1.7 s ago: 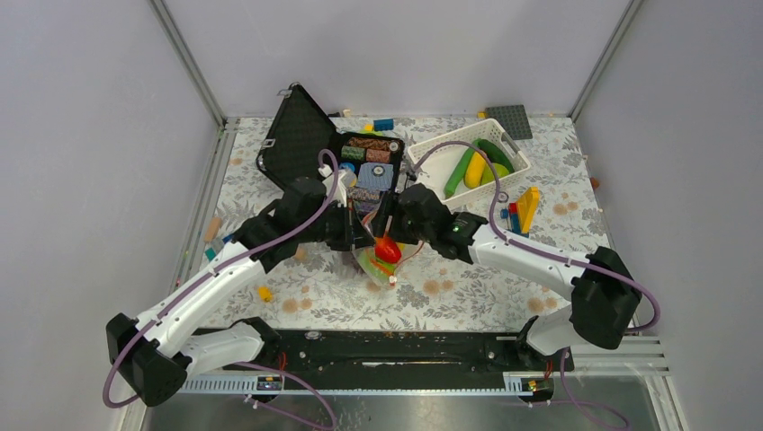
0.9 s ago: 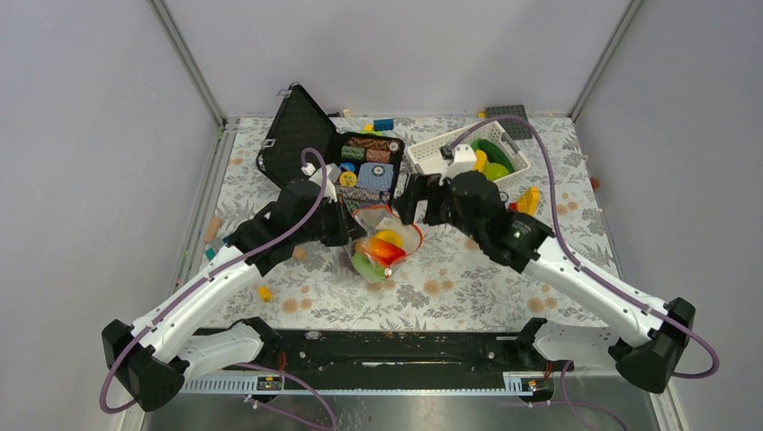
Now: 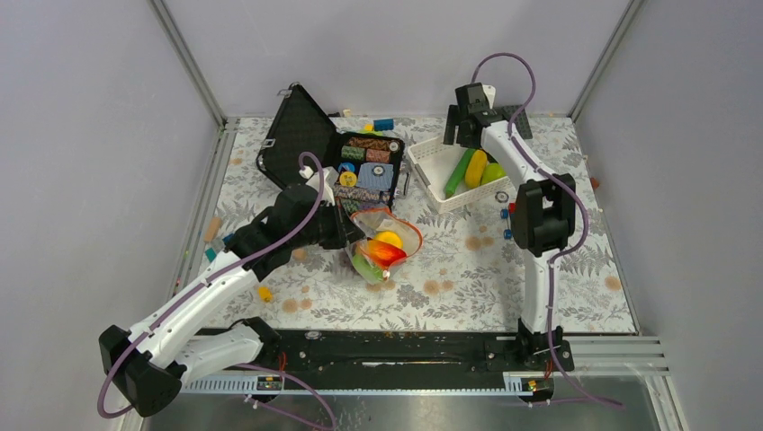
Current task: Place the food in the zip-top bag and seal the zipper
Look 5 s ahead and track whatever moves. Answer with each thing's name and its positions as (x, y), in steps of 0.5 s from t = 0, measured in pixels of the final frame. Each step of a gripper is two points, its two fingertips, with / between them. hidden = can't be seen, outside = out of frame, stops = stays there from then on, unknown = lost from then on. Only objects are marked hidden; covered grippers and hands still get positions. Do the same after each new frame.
yellow toy corn: (476, 169) (476, 169) (474, 170) (472, 172) (471, 173) (472, 172) (473, 159) (453, 171) (424, 198) (407, 218) (389, 238)
right gripper: (446, 143)/(465, 148) (453, 149)/(476, 154) (454, 154)/(481, 159) (454, 159)/(483, 163) (457, 162)/(483, 166) (460, 160)/(484, 163) (462, 140)/(485, 147) (437, 143)/(461, 157) (405, 164)/(428, 188) (388, 178)/(399, 210) (372, 193)/(370, 232)

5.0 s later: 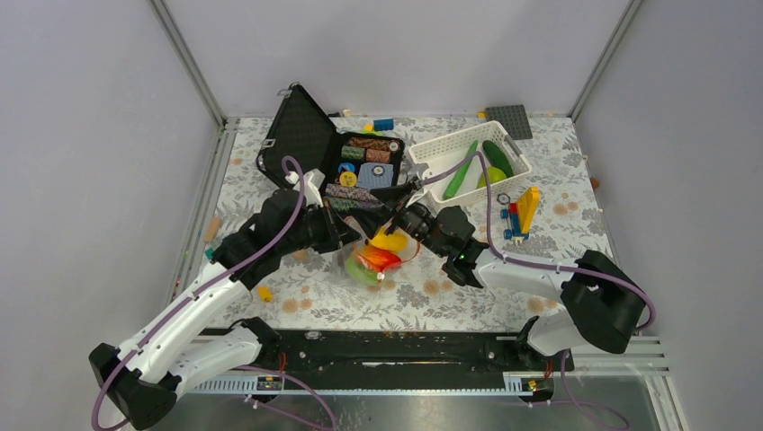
light green leafy toy vegetable: (361, 270) (359, 270) (359, 270) (359, 270) (373, 271) (386, 272) stops
right gripper: (371, 194)/(367, 233) (379, 198)/(366, 235) (407, 242)/(409, 263) (413, 249)/(416, 264) (403, 240)/(409, 249) (419, 233)/(425, 243) (394, 238)/(401, 245) (415, 220)/(436, 221) (435, 164)/(457, 169) (443, 143)/(466, 150) (441, 159)/(471, 169)

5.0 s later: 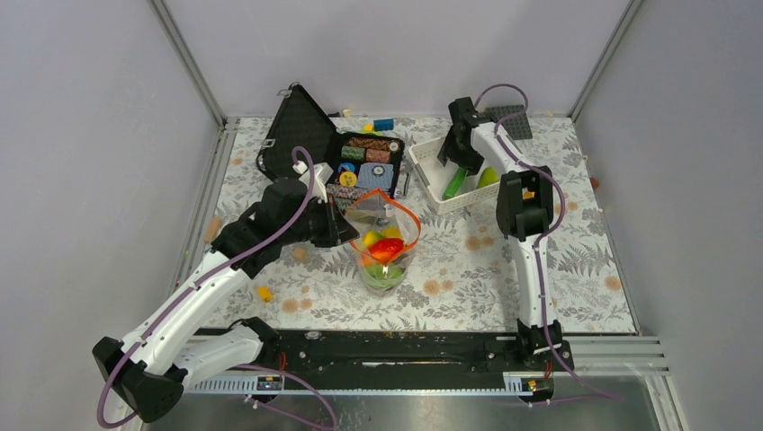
long green chili pepper: (460, 173) (460, 175) (464, 175) (467, 139) (430, 135) (380, 173) (356, 199) (359, 219) (362, 224) stops
right gripper: (441, 161)/(471, 170) (452, 170)/(467, 179) (457, 174)/(471, 181) (459, 146)/(473, 159) (421, 151)/(434, 175) (374, 188)/(389, 208) (350, 203)/(364, 222) (357, 198)/(354, 219) (355, 197)/(347, 221) (349, 200)/(341, 223) (341, 207)/(340, 218)

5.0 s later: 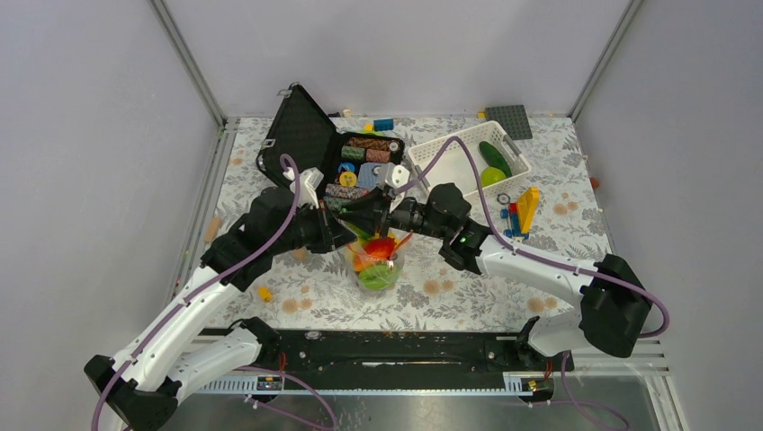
yellow toy corn: (381, 244) (374, 256) (366, 267) stops
long green chili pepper: (361, 225) (372, 237) (374, 247) stops
yellow lemon: (360, 248) (357, 258) (352, 264) stops
right gripper: (340, 208)/(340, 217) (361, 219)/(361, 228) (376, 235)/(376, 243) (373, 237)/(389, 252) (396, 206)/(418, 217) (435, 159)/(456, 159) (462, 160)/(483, 153) (461, 163)/(487, 157) (464, 166)/(491, 159) (463, 168)/(489, 159) (460, 164)/(483, 155)

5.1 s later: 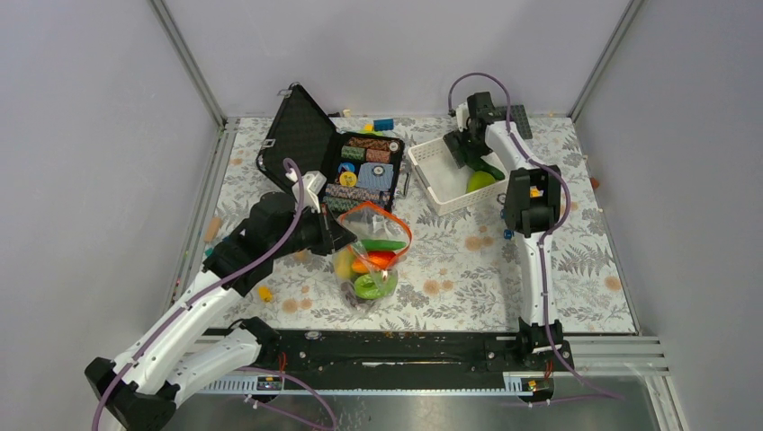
clear zip-top bag with orange zipper: (372, 254) (371, 254) (371, 255) (370, 256) (368, 257) (367, 258) (366, 261) (362, 263) stops
yellow toy corn: (362, 267) (362, 267) (361, 268) (361, 268) (359, 270) (359, 270) (358, 272) (355, 274) stops
dark green cucumber: (483, 164) (486, 157) (489, 151) (483, 138) (442, 146) (394, 185) (363, 218) (358, 233) (357, 246) (356, 254) (356, 257)
yellow lemon: (346, 264) (345, 264) (345, 264) (343, 265) (341, 267) (341, 268) (340, 270) (337, 272) stops
light green leafy toy vegetable: (374, 286) (374, 286) (374, 286) (374, 286) (373, 287) (373, 287) (372, 288) (369, 290) (365, 293) stops
left gripper: (356, 236)/(355, 239) (356, 236)/(354, 240) (355, 237)/(353, 240) (353, 239)/(352, 242) (350, 241)/(349, 245) (350, 242)/(349, 245) (351, 243)/(349, 247) (349, 247)/(347, 250) stops
right gripper: (459, 163)/(482, 154) (465, 157)/(486, 148) (471, 150)/(490, 143) (467, 135)/(486, 140) (429, 142)/(449, 164) (381, 183)/(404, 202) (351, 215)/(373, 231) (344, 232)/(365, 250) (346, 245)/(362, 265) (351, 250)/(360, 275) (347, 251)/(360, 281)

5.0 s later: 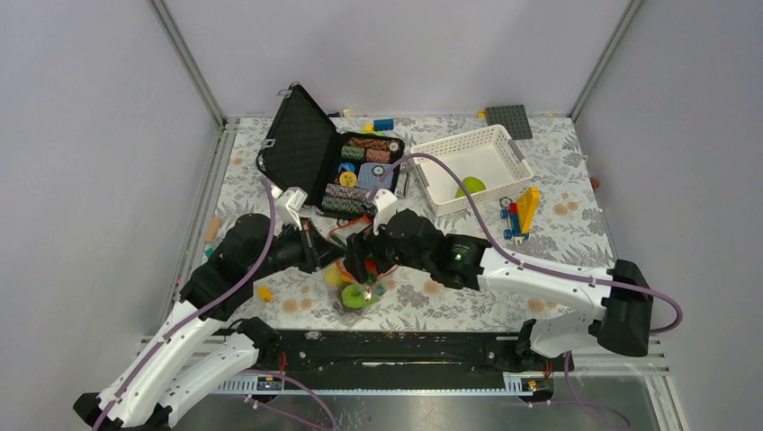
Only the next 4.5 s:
light green pear: (471, 187) (471, 187) (471, 187) (471, 187) (471, 187) (470, 188) (468, 189) (462, 190) (462, 185) (472, 165)
right gripper: (347, 251)/(360, 281) (387, 209)/(407, 224) (428, 166)/(450, 166) (439, 170)/(468, 168) (449, 176)/(486, 172) (450, 184)/(488, 181) (450, 190)/(487, 187) (449, 188)/(480, 189) (449, 181)/(481, 182) (463, 163)/(483, 166)

